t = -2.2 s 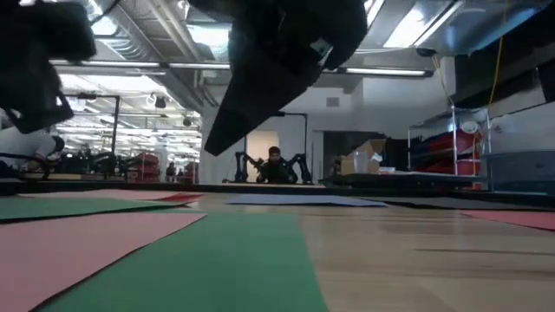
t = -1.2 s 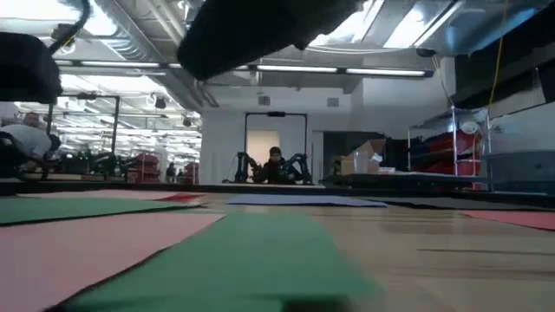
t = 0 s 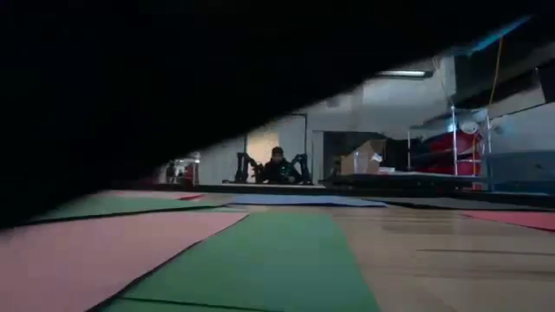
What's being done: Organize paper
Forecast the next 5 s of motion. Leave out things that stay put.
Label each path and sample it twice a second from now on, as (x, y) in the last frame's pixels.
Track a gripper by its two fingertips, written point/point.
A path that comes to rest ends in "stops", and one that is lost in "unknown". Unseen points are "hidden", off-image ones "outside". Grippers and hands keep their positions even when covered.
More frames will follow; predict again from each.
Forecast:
pink paper sheet: (87, 250) hidden hidden hidden hidden (87, 248) (87, 250) (87, 251) (91, 253) (96, 256) (100, 257)
green paper sheet: (256, 263) (256, 263) (262, 261) (268, 259) (271, 260) (274, 262) (276, 262) (279, 262) (282, 262) (284, 262) (287, 262)
green paper sheet: (173, 308) hidden hidden (217, 302) (202, 305) (187, 308) (191, 304) (194, 300) (204, 301) (215, 303) (224, 305)
left gripper: (3, 217)/(13, 215) outside outside outside outside (7, 217)/(17, 215) (7, 217)/(17, 215) (7, 217)/(17, 216) (12, 217)/(23, 215) (17, 216)/(30, 214) (21, 216)/(35, 214)
right gripper: (0, 221)/(0, 191) (113, 310)/(52, 303) (121, 310)/(56, 303) (129, 310)/(60, 303) (87, 310)/(35, 292) (55, 304)/(21, 276) (114, 266)/(85, 245) (172, 228)/(149, 214) (163, 212)/(138, 186) (137, 202)/(108, 159) (134, 222)/(99, 169)

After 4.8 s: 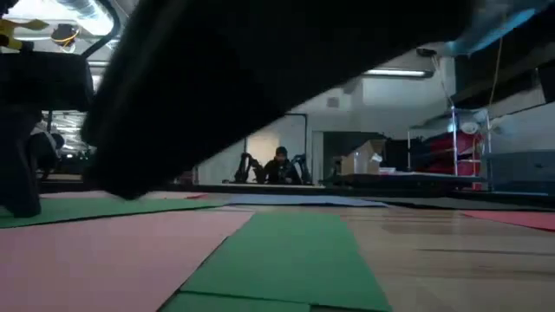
pink paper sheet: (100, 257) (100, 257) (100, 257) (94, 250) (78, 232) hidden hidden hidden (100, 257) (84, 228) (79, 186)
green paper sheet: (286, 262) (289, 262) (290, 262) (280, 264) (260, 264) (263, 264) (265, 264) (265, 264) (274, 264) (264, 264) (225, 263)
green paper sheet: (221, 304) (228, 305) (234, 307) (234, 309) hidden hidden hidden hidden hidden (113, 306) (79, 304)
right gripper: (121, 196)/(90, 143) (153, 261)/(112, 208) (156, 310)/(102, 265) (85, 310)/(37, 267) (61, 310)/(54, 225) (82, 310)/(23, 266) (78, 310)/(0, 286) (61, 310)/(0, 290) (169, 310)/(103, 269) (133, 297)/(93, 234) (72, 249)/(55, 185)

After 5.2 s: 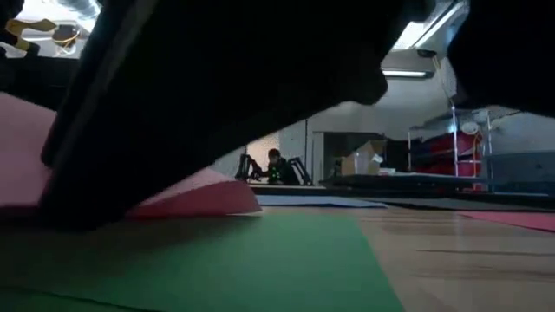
pink paper sheet: (82, 172) (91, 160) (103, 144) (100, 140) (95, 161) (95, 189) (102, 234) (101, 232) (97, 220) (99, 211) (115, 161)
green paper sheet: (204, 263) (199, 263) (200, 264) (201, 263) (207, 264) (221, 266) (257, 270) (261, 270) (268, 248) (237, 264) (211, 264)
green paper sheet: (56, 303) (56, 303) (56, 305) (56, 304) (56, 303) (56, 305) (56, 308) (56, 309) (159, 291) (103, 301) (89, 303)
left gripper: (17, 218)/(31, 216) (17, 218)/(31, 216) (17, 218)/(31, 216) (17, 218)/(31, 216) (17, 218)/(31, 216) (17, 217)/(31, 216) (17, 216)/(31, 214) (17, 216)/(31, 214) (13, 213)/(27, 211) (19, 162)/(36, 158) outside
right gripper: (68, 224)/(52, 165) (71, 160)/(52, 140) (82, 115)/(66, 99) (90, 77)/(79, 64) (18, 107)/(16, 93) (6, 156)/(5, 141) (62, 235)/(53, 223) (44, 267)/(37, 252) (50, 260)/(40, 246) (63, 250)/(52, 236) outside

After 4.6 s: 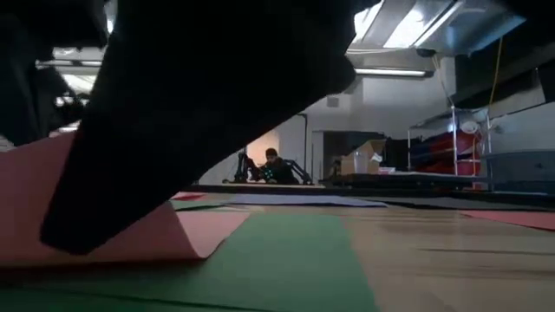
pink paper sheet: (100, 210) (119, 149) (138, 99) (155, 97) (165, 93) (165, 87) (269, 106) stops
green paper sheet: (230, 269) (206, 263) (187, 259) (192, 259) (224, 231) (295, 160) (251, 220) stops
green paper sheet: (87, 303) (89, 302) (92, 302) (94, 302) (114, 278) (160, 218) (156, 262) stops

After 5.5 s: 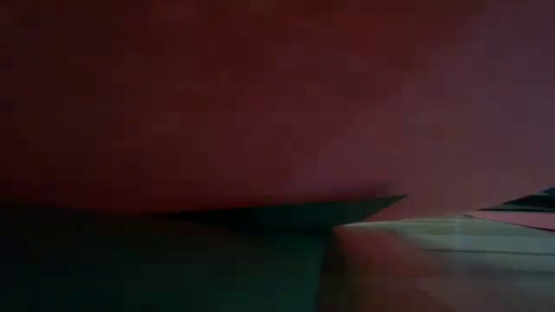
pink paper sheet: (269, 106) (274, 105) (280, 104) (267, 104) (239, 102) (215, 100) (177, 97) (173, 97) (170, 97) (212, 129) (265, 169)
green paper sheet: (251, 220) (273, 214) (295, 207) (256, 214) stops
green paper sheet: (156, 262) (158, 253) (160, 244) (152, 260) stops
right gripper: outside outside outside (522, 87)/(522, 74) outside outside outside outside (237, 39)/(239, 35) (256, 83)/(259, 78) (281, 137)/(283, 133)

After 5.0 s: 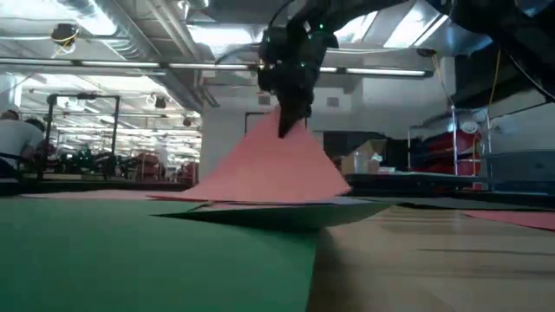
pink paper sheet: (265, 169) (232, 171) (214, 166) (198, 156) (185, 191) (169, 203) (169, 203) (169, 203) (171, 204) (174, 206) (177, 208)
green paper sheet: (256, 218) (256, 219) (256, 219) (256, 219) (256, 219) (256, 219) (256, 219) (256, 219) (241, 226) (216, 238) (191, 250)
green paper sheet: (152, 263) (152, 263) (152, 263) (152, 263) (152, 263) (152, 263) (152, 263) (152, 263) (148, 269) (142, 281) (136, 292)
right gripper: (281, 137)/(283, 133) (269, 133)/(274, 129) (246, 115)/(284, 126) (234, 76)/(276, 95) (246, 86)/(286, 97) (269, 110)/(283, 93) (277, 114)/(272, 81) (276, 116)/(269, 81) (282, 129)/(271, 90) (291, 143)/(275, 100) (300, 158)/(278, 111)

